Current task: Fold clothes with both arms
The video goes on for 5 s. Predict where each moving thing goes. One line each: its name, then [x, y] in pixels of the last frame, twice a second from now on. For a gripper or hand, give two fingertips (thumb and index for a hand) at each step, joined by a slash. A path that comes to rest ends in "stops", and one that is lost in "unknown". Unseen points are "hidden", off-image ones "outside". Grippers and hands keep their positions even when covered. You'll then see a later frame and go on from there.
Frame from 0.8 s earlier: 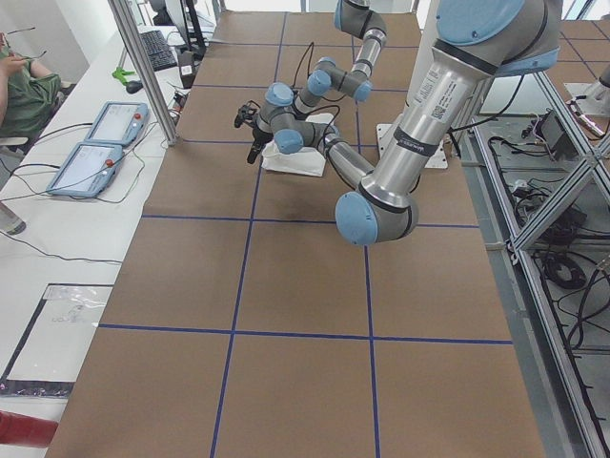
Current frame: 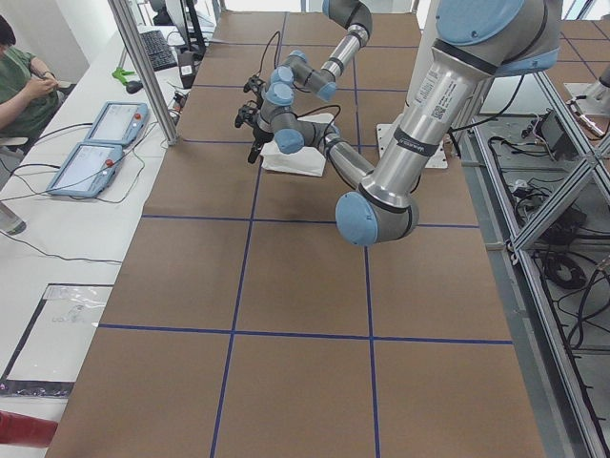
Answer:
human hand on the left: [49, 80]/[56, 83] [50, 79]/[57, 83] [51, 79]/[58, 83] [51, 78]/[59, 83] [51, 78]/[58, 83] [46, 71]/[53, 75] [42, 64]/[48, 67] [28, 53]/[33, 56] [23, 50]/[28, 52] [19, 48]/[24, 50] [30, 57]/[36, 61]
human hand on the right: [51, 80]/[55, 86] [49, 80]/[54, 86] [48, 79]/[53, 86] [47, 79]/[52, 86] [46, 79]/[51, 84] [39, 73]/[40, 74] [33, 67]/[29, 63] [21, 57]/[15, 52] [16, 53]/[12, 48] [13, 51]/[10, 45] [21, 59]/[17, 52]
robot's left gripper: [251, 162]/[259, 146] [263, 162]/[270, 145] [276, 164]/[282, 147] [270, 168]/[275, 153] [233, 175]/[235, 160] [225, 168]/[231, 152] [232, 168]/[239, 151] stops
robot's right gripper: [251, 123]/[262, 111] [243, 113]/[253, 100] [244, 113]/[254, 101] [244, 113]/[254, 101] [245, 113]/[255, 101] [249, 120]/[259, 109] [260, 130]/[269, 119] [272, 129]/[279, 120] [277, 131]/[284, 122] [277, 128]/[281, 124] [272, 117]/[273, 117]

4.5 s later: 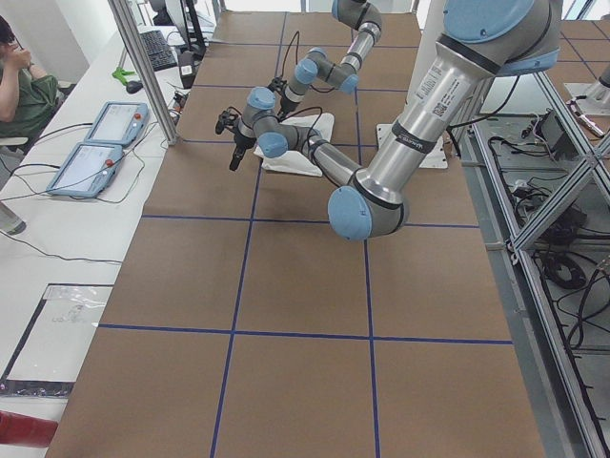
human hand on the left: [19, 48]/[24, 50] [31, 58]/[37, 61] [43, 68]/[50, 73] [51, 75]/[59, 81] [51, 75]/[59, 80] [51, 73]/[58, 79] [50, 72]/[58, 77] [48, 70]/[57, 76] [42, 64]/[50, 69] [23, 48]/[29, 49] [5, 31]/[8, 29]
human hand on the right: [13, 51]/[10, 45] [21, 59]/[18, 52] [29, 67]/[26, 60] [36, 74]/[35, 69] [40, 75]/[43, 79] [36, 73]/[35, 69] [35, 72]/[32, 65] [35, 71]/[32, 64] [31, 65]/[27, 59] [19, 49]/[15, 42] [7, 32]/[3, 25]
robot's left gripper: [232, 170]/[240, 153] [233, 169]/[240, 152] [233, 169]/[240, 152] [238, 167]/[246, 150] [248, 165]/[260, 149] [246, 190]/[264, 174] [244, 241]/[264, 220] [265, 292]/[278, 263] [300, 310]/[307, 276] [305, 315]/[311, 281] [304, 317]/[310, 283]
robot's right gripper: [277, 128]/[280, 124] [272, 117]/[272, 117] [272, 115]/[272, 115] [267, 112]/[270, 108] [267, 88]/[272, 75] [281, 50]/[281, 38] [301, 22]/[299, 13] [320, 8]/outside stops

